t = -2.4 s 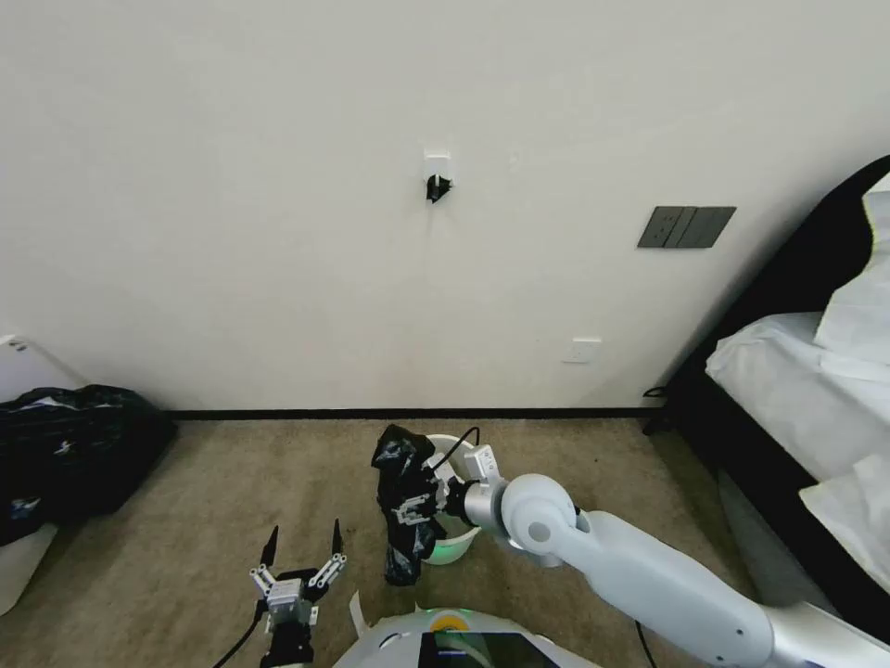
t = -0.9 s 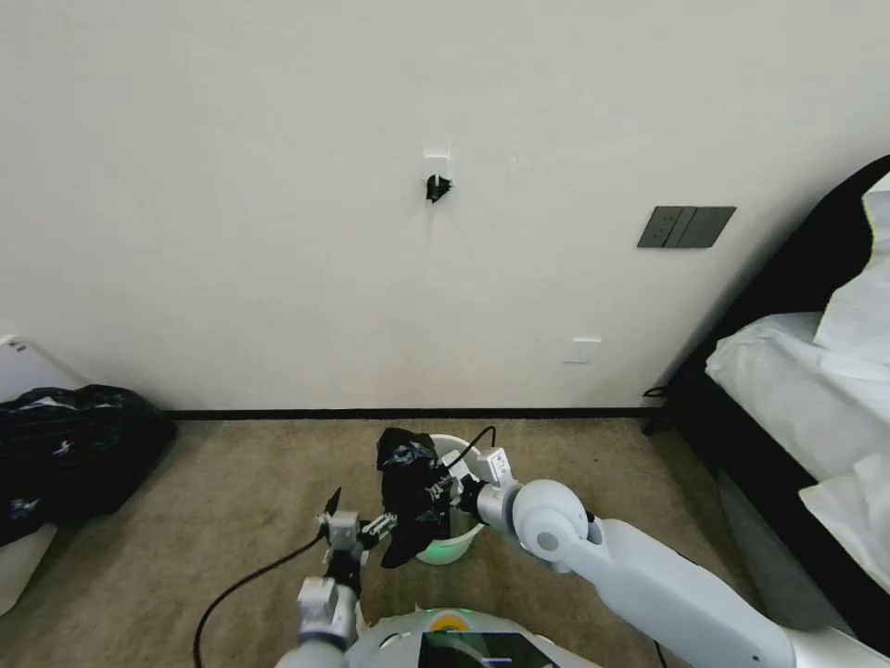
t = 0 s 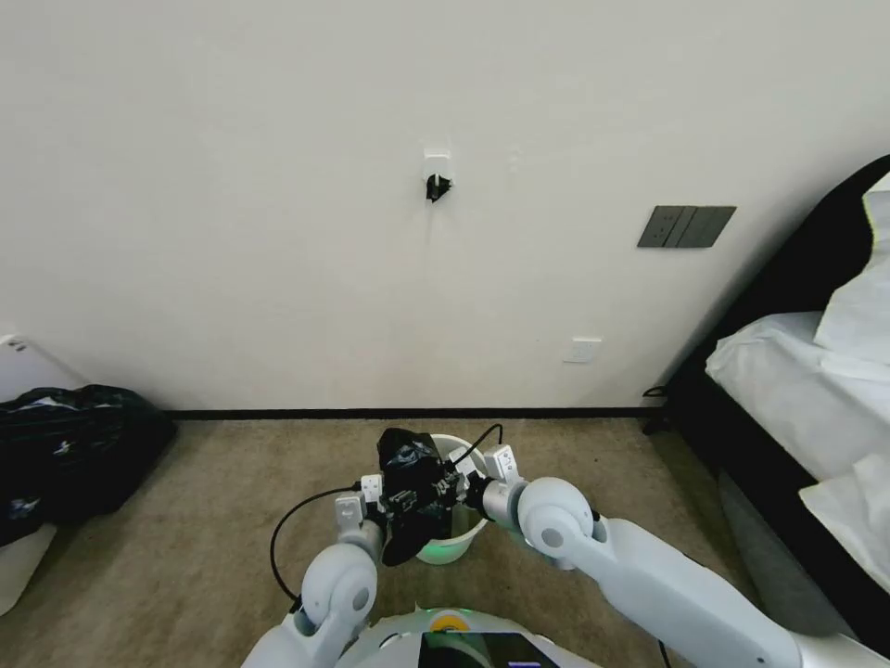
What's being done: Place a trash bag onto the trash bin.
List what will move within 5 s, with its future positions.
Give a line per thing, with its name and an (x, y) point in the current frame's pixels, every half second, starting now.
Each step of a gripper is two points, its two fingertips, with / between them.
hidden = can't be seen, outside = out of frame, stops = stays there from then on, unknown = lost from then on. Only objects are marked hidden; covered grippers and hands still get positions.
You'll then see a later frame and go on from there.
black trash bag: (416, 494) (416, 494) (413, 488) (407, 477) (403, 469) (400, 471) (397, 473) (396, 475) (404, 477) (411, 480) (415, 485)
white trash bin: (438, 500) (438, 500) (432, 493) (421, 482) (412, 473) (406, 473) (400, 472) (396, 473) (403, 479) (410, 485) (416, 489)
robot's left gripper: (375, 489)/(413, 483) (389, 494)/(407, 491) (389, 496)/(390, 495) (376, 483)/(377, 483) (360, 474)/(361, 474) (345, 475)/(346, 475) (344, 477)/(346, 476) (344, 472)/(345, 472) (352, 472)/(353, 472) (359, 475)/(360, 475) (362, 477)/(363, 476)
robot's right gripper: (428, 479)/(428, 479) (427, 480)/(427, 480) (425, 484)/(425, 484) (435, 471)/(435, 471) (460, 450)/(460, 450) (475, 461)/(474, 461) (473, 460)/(460, 469) (469, 463)/(436, 494) (457, 432)/(422, 475) (419, 427)/(394, 477) (410, 429)/(396, 465)

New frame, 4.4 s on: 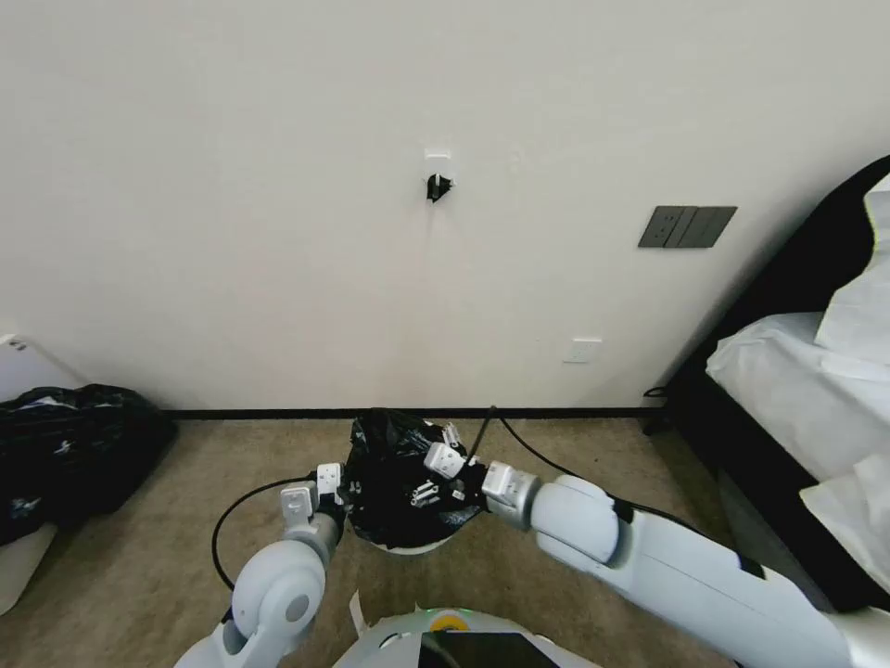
black trash bag: (410, 479) (414, 484) (417, 488) (421, 483) (427, 480) (427, 483) (431, 484) (425, 480) (415, 472) stops
white trash bin: (409, 484) (415, 488) (417, 491) (419, 492) (429, 493) (428, 490) (430, 490) (425, 486) (416, 478) stops
robot's left gripper: (358, 474)/(359, 474) (361, 477)/(363, 477) (365, 479)/(366, 479) (367, 470)/(368, 470) (373, 459)/(375, 459) (379, 453)/(380, 453) (382, 451)/(383, 451) (374, 458)/(375, 458) (362, 455)/(363, 455) stops
robot's right gripper: (421, 429)/(395, 479) (411, 429)/(395, 470) (405, 438)/(399, 451) (416, 424)/(416, 424) (445, 403)/(445, 403) (462, 412)/(462, 412) (473, 423)/(471, 424) (486, 403)/(469, 406) (491, 424)/(461, 435) (479, 439)/(454, 449) (471, 441)/(464, 444)

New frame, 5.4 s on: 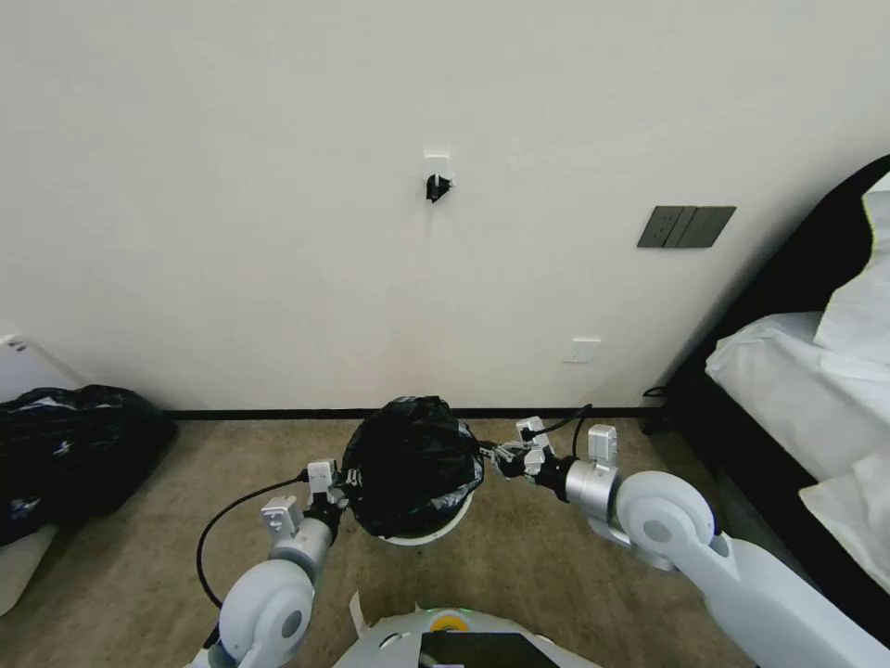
black trash bag: (412, 468) (411, 462) (410, 457) (410, 457) (409, 461) (417, 473) (422, 482) (421, 478) (418, 474) (414, 473) (410, 476)
robot's right gripper: (471, 442)/(470, 442) (478, 442)/(478, 442) (480, 463)/(479, 463) (478, 459)/(470, 461) (494, 445)/(466, 461) (461, 485)/(428, 525) (447, 503)/(430, 525) (438, 518)/(438, 518) (417, 553)/(417, 553) (433, 547)/(433, 547) (436, 547)/(436, 547)

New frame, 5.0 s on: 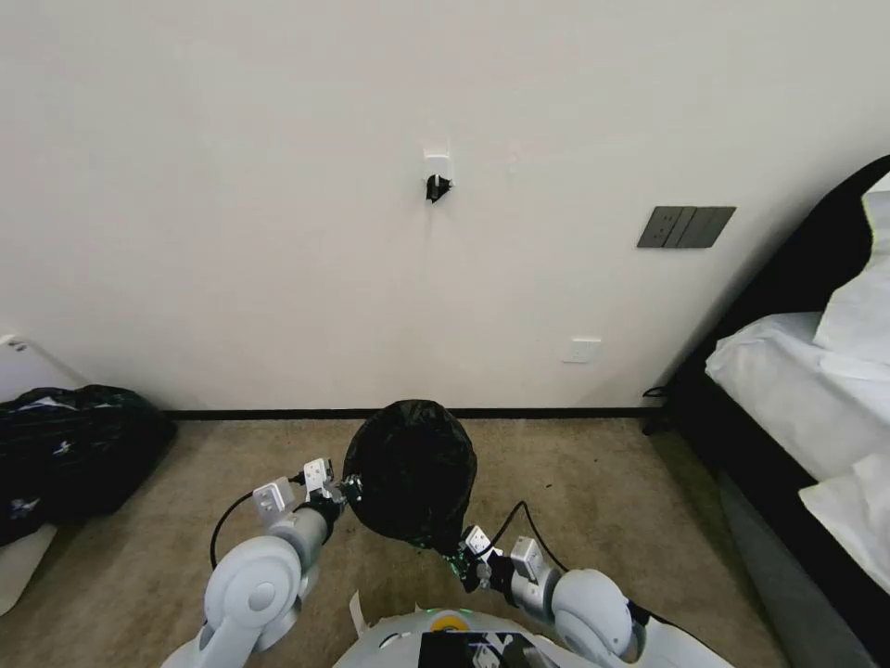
black trash bag: (410, 476) (406, 475) (402, 471) (420, 480) (433, 488) (439, 488) (445, 489) (449, 490) stops
white trash bin: (410, 473) (406, 473) (402, 471) (420, 480) (433, 488) (439, 488) (445, 489) (449, 490) stops
robot's left gripper: (362, 470)/(363, 470) (358, 469)/(359, 468) (353, 466)/(353, 465) (370, 465)/(371, 465) (384, 472)/(385, 472) (390, 470)/(391, 470) stops
robot's right gripper: (436, 547)/(436, 547) (441, 542)/(435, 551) (446, 525)/(423, 556) (439, 490)/(434, 494) (440, 470)/(440, 470) (433, 485)/(432, 485) (430, 484)/(430, 484) (431, 484)/(431, 484) (429, 487)/(429, 487) stops

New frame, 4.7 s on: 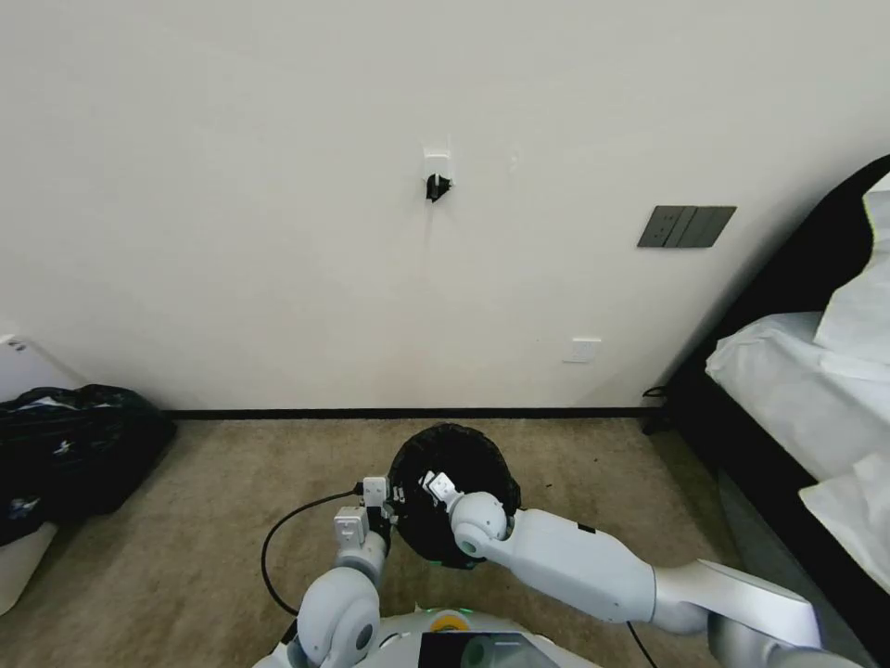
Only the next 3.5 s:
robot's left gripper: (398, 473)/(399, 473) (394, 473)/(395, 473) (389, 476)/(390, 476) (388, 481)/(388, 481) (379, 483)/(393, 478) (358, 475)/(397, 465) (307, 461)/(358, 463) (293, 482)/(352, 483)
robot's right gripper: (428, 492)/(428, 492) (422, 488)/(415, 495) (441, 467)/(416, 489) (463, 440)/(424, 468) (477, 443)/(437, 468) (490, 446)/(448, 468) (554, 431)/(504, 440) (593, 471)/(535, 473)

